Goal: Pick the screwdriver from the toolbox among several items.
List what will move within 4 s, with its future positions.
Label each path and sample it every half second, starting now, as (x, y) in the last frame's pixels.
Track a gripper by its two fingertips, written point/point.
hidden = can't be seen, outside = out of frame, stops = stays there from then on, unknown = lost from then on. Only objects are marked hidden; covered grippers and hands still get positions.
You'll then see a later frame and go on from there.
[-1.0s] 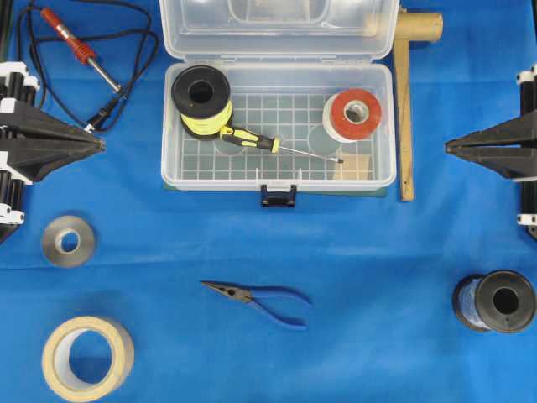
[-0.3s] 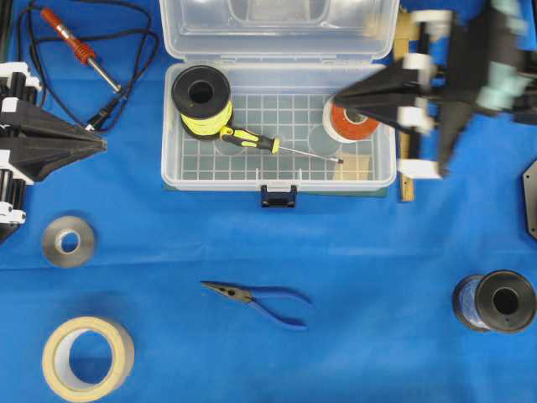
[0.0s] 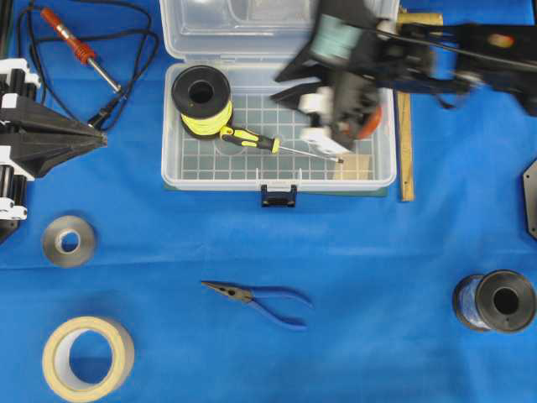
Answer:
yellow and black screwdriver: (274, 145) (274, 145) (275, 139) (282, 142) (289, 173) (273, 246) (265, 271) stops
robot's left gripper: (97, 138)/(97, 143) (96, 133)/(96, 139) (96, 133)/(96, 138) (96, 132)/(96, 137) (96, 124)/(96, 129) (97, 121)/(97, 126) (98, 122)/(97, 127) (90, 121)/(90, 126) (91, 123)/(91, 128)
robot's right gripper: (273, 104)/(283, 75) (255, 138)/(276, 103) (258, 149)/(278, 117) (265, 142)/(274, 126) (276, 196)/(285, 176) (249, 265)/(258, 247) (241, 279)/(257, 245) (281, 242)/(299, 187) (409, 205)/(416, 146)

